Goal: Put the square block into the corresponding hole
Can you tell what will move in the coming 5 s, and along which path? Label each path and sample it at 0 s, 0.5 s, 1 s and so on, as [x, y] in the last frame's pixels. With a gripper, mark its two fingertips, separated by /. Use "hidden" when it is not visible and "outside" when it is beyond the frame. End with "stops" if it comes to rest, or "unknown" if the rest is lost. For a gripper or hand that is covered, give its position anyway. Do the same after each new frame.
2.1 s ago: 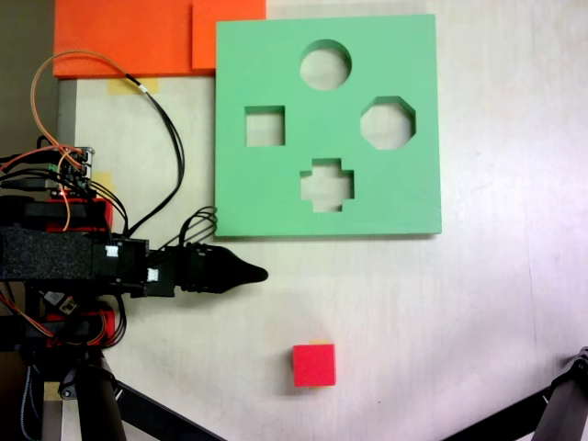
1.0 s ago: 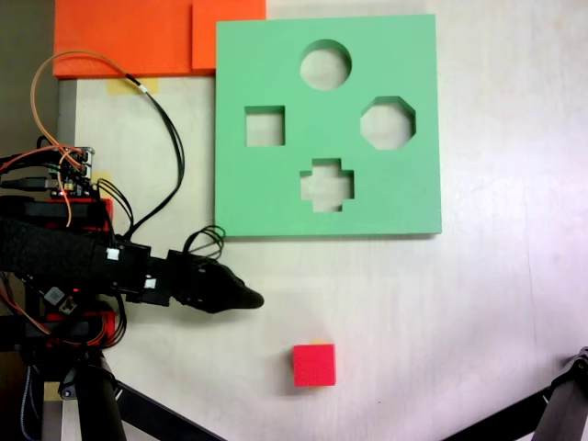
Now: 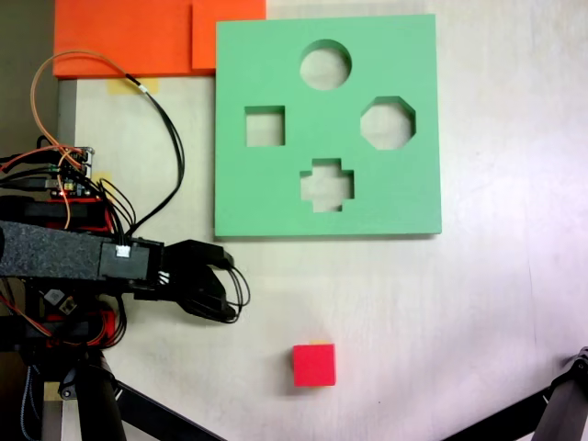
black robot gripper: [233, 318]/[231, 265] [213, 332]/[219, 258] [232, 356]/[239, 277] [254, 388]/[262, 307] [274, 409]/[281, 326] [292, 409]/[297, 326] [310, 409]/[312, 327] [311, 410]/[312, 330] [313, 416]/[316, 335] [309, 412]/[311, 340] [305, 407]/[307, 345]

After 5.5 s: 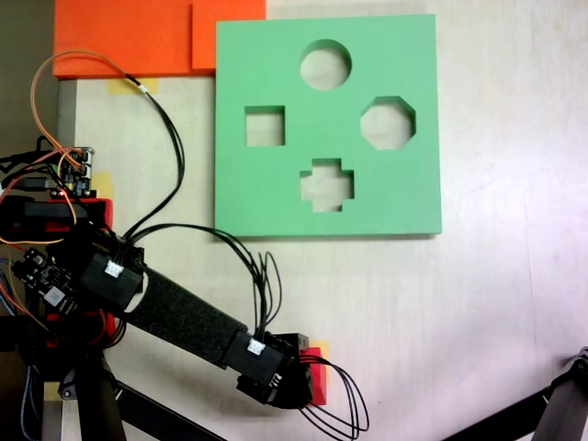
red square block: [304, 377] [283, 363] [290, 286] [291, 212] [279, 159] [272, 130] [263, 120] [263, 114] [266, 108] [262, 109] [260, 111]
black robot gripper: [300, 402]/[302, 350] [278, 390]/[282, 335] [281, 313]/[281, 258] [281, 239]/[276, 185] [270, 184]/[267, 133] [263, 155]/[263, 102] [254, 144]/[257, 91] [256, 137]/[258, 85] [258, 130]/[259, 79] [254, 130]/[257, 80] [251, 132]/[256, 81]

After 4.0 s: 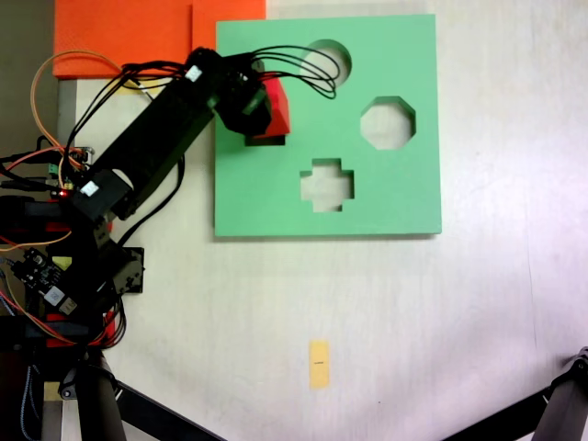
red square block: [266, 108] [262, 109] [260, 111] [261, 113] [262, 116] stops
black robot gripper: [258, 130]/[259, 79] [254, 130]/[257, 80] [251, 132]/[256, 81] [253, 135]/[257, 84] [254, 139]/[259, 87] [255, 147]/[260, 88] [257, 157]/[262, 89] [259, 167]/[264, 89] [259, 175]/[250, 109] [271, 232]/[259, 215] [284, 268]/[279, 268]

